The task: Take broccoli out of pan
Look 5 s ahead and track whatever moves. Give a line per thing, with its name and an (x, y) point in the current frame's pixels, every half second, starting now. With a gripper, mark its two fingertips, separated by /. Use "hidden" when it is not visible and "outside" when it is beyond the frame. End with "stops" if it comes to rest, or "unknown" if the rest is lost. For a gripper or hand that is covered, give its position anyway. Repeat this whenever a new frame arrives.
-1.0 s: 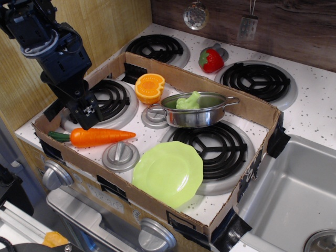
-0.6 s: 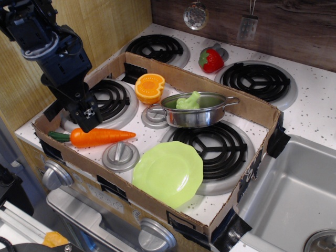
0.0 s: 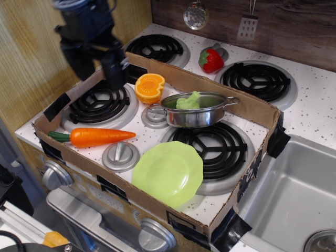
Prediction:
green toy broccoli: (188, 102) (188, 102) (188, 102) (188, 102) (188, 102) (188, 102) (188, 102) (190, 103) (189, 102) (169, 92) (119, 64)
black robot gripper: (84, 79)/(117, 90) (116, 75)/(153, 81) (148, 70)/(189, 72) (163, 81)/(204, 84) (178, 91)/(218, 94) (172, 100)/(210, 101) (167, 101)/(205, 102) (175, 104)/(206, 104) (182, 104)/(197, 104) (162, 89)/(177, 91) (111, 61)/(125, 65)

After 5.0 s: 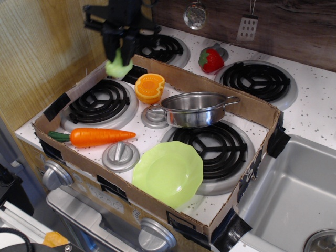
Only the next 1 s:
green toy broccoli: (119, 64) (85, 78) (98, 96)
black robot gripper: (111, 61)/(125, 65) (76, 76)/(90, 78) (90, 94)/(102, 96)

